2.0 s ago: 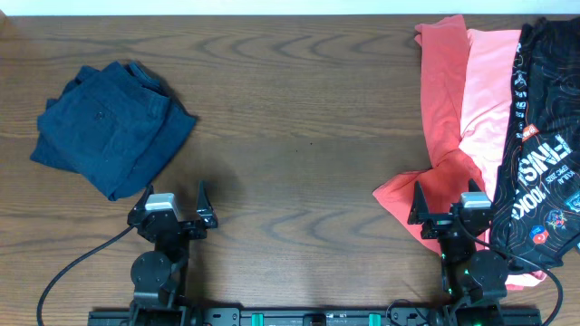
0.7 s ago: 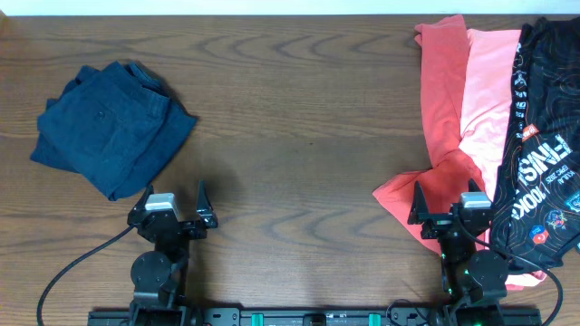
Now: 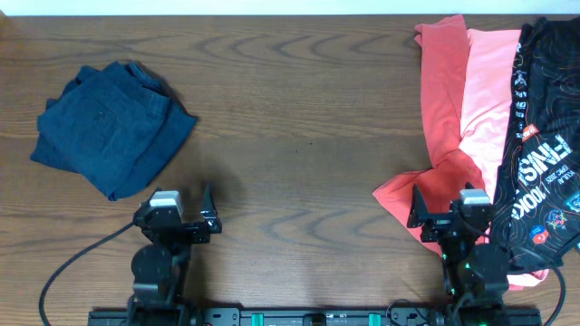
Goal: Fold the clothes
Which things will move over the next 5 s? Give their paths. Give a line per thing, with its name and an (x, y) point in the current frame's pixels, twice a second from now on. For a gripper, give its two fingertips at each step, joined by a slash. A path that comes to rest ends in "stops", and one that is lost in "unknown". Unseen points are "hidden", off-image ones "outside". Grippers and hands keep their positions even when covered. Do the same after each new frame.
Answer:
red t-shirt: (444, 161) (444, 161) (444, 161) (397, 156) (339, 149) (339, 149) (339, 149) (341, 151) (342, 153) (345, 154) (361, 159)
pink shirt: (498, 145) (498, 145) (498, 145) (465, 142) (424, 138) (424, 138) (424, 138) (427, 145) (430, 151) (432, 152) (441, 149)
black printed jersey: (546, 147) (546, 147) (546, 148) (513, 156) (471, 165) (471, 165) (471, 165) (491, 161) (502, 161) (505, 161) (509, 158)
robot's left gripper: (162, 189)/(208, 187) (158, 197)/(206, 192) (166, 199)/(212, 194) (166, 194)/(212, 189) (176, 174)/(221, 170) (212, 197)/(249, 186) (251, 202)/(287, 193) (237, 185)/(272, 174) (245, 199)/(277, 184) (260, 195)/(295, 188) (257, 189)/(293, 185)
robot's right gripper: (415, 186)/(463, 184) (412, 182)/(460, 180) (403, 198)/(439, 200) (359, 187)/(359, 187) (267, 188)/(287, 175) (343, 168)/(378, 161) (360, 177)/(381, 172) (433, 200)/(433, 200) (465, 191)/(483, 200) (387, 183)/(413, 183) (395, 192)/(395, 192)

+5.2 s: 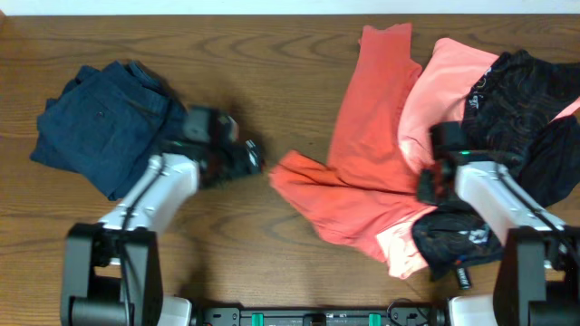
red t-shirt: (368, 161) (389, 167) (399, 169) (401, 169) (379, 164) (312, 151) (279, 145) stops
pink shirt: (444, 149) (462, 152) (469, 154) (469, 154) (468, 156) stops
black printed jersey: (511, 158) (525, 154) (530, 152) stops
robot's left gripper: (228, 170)/(263, 161) (239, 164)/(274, 154) (305, 209)/(343, 204) (338, 211)/(369, 208) (303, 189)/(303, 189) (170, 116)/(171, 116) (201, 167)/(236, 146) (286, 219)/(324, 208) (251, 251)/(251, 251) (225, 218)/(247, 205) (283, 225)/(317, 210)
robot's right gripper: (438, 198)/(438, 198) (475, 195)/(475, 195) (471, 196)/(473, 197) (470, 197)/(472, 198) (470, 198)/(472, 199) (475, 200)/(478, 202) (466, 181)/(483, 188) (441, 164)/(459, 169) (442, 167)/(457, 171) (427, 164)/(444, 167) (426, 166)/(445, 169)

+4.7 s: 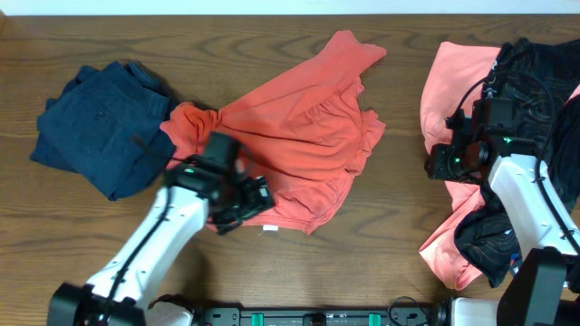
red t-shirt: (282, 144) (281, 143) (275, 149) (265, 157) (257, 159) (254, 158) (250, 165) (242, 177) (240, 172) (250, 173) (277, 174)
robot's left gripper: (244, 219)/(277, 203) (306, 218)/(328, 207) (251, 238)/(252, 237) (160, 235)/(182, 214) (232, 233)/(254, 215) (249, 233)/(259, 220) (236, 250)/(237, 250) (181, 258)/(182, 257) (160, 241)/(160, 240) (160, 239)/(161, 238) (159, 233)/(160, 232)
robot's right gripper: (426, 165)/(445, 168) (426, 166)/(445, 169) (430, 169)/(449, 172) (432, 169)/(451, 172) (432, 170)/(452, 173) (432, 170)/(452, 173) (430, 172)/(453, 176) (389, 158)/(410, 159) (365, 127)/(380, 129) (375, 127)/(375, 127) (424, 65)/(424, 65)

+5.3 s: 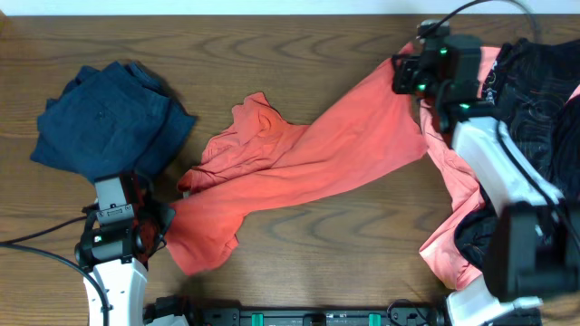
red t-shirt: (295, 167) (291, 167) (291, 167) (291, 167) (291, 167) (291, 167) (291, 167) (291, 167) (290, 167) (291, 161) (295, 146)
pink shirt: (465, 158) (465, 158) (465, 158) (480, 169) (497, 181) (499, 183) (503, 192) (507, 199) stops
black printed jersey: (530, 152) (530, 152) (530, 152) (536, 154) (546, 166) (547, 170) (550, 175) (552, 180) stops
robot's left gripper: (156, 220)/(156, 219) (155, 214)/(156, 213) (156, 215)/(157, 214) (157, 216)/(158, 215) (157, 216)/(158, 215) (157, 216)/(158, 215) (157, 216)/(158, 215) (158, 219)/(158, 218) (158, 219)/(158, 218) (158, 219)/(159, 218) (145, 180)/(145, 180)
robot's right gripper: (390, 60)/(396, 60) (389, 120)/(420, 125) (425, 122)/(425, 122) (506, 154)/(508, 155) (505, 125)/(517, 135) (462, 117)/(464, 117) (523, 158)/(527, 161) (467, 125)/(489, 137) (402, 150)/(426, 160) (396, 148)/(396, 148) (461, 112)/(461, 112)

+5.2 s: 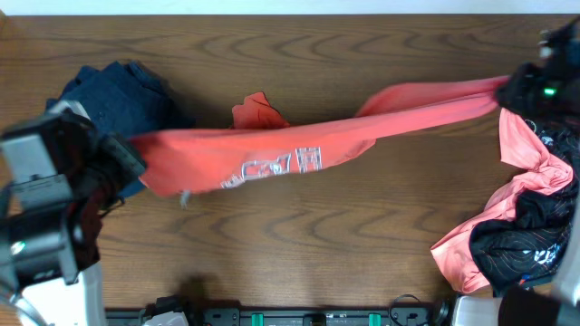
red t-shirt: (296, 140) (329, 125) (340, 108) (308, 53) (299, 39) (338, 109) (335, 127) (332, 115) (331, 106) stops
robot's left gripper: (128, 145)/(129, 144) (93, 98)/(94, 97) (151, 26)/(152, 25) outside (161, 56)/(162, 56) (204, 164)/(205, 164) (201, 233)/(202, 233) (206, 138)/(207, 137) (214, 98)/(214, 98) (204, 144)/(225, 125) (200, 158)/(222, 140)
robot's right gripper: (503, 90)/(503, 90) (578, 63)/(578, 63) (537, 28)/(537, 28) outside (545, 45)/(545, 45) (487, 164)/(487, 164) (475, 204)/(475, 204) (474, 130)/(474, 130) (470, 100)/(470, 100) (459, 123)/(481, 134) (460, 143)/(477, 151)

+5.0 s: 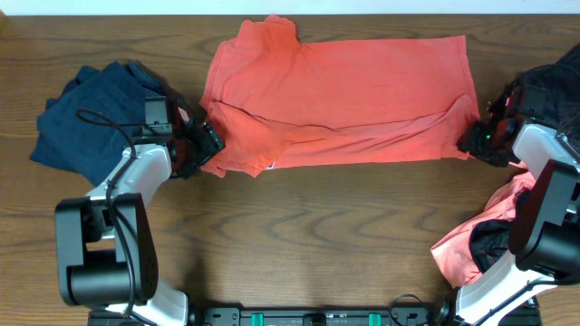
red t-shirt: (333, 102) (333, 102) (329, 129) (326, 145) stops
robot's left gripper: (200, 158)/(222, 140) (211, 159)/(212, 159) (197, 204)/(198, 204) (205, 187)/(216, 183) (247, 201)/(265, 202) (252, 207)/(253, 207) (255, 196)/(256, 196) (253, 201)/(254, 201) (252, 205)/(253, 205) (253, 204)/(264, 206) (264, 199)/(277, 203)
robot's right gripper: (460, 143)/(477, 151) (470, 155)/(470, 155) (477, 187)/(477, 187) (468, 163)/(485, 172) (462, 161)/(479, 170) stops

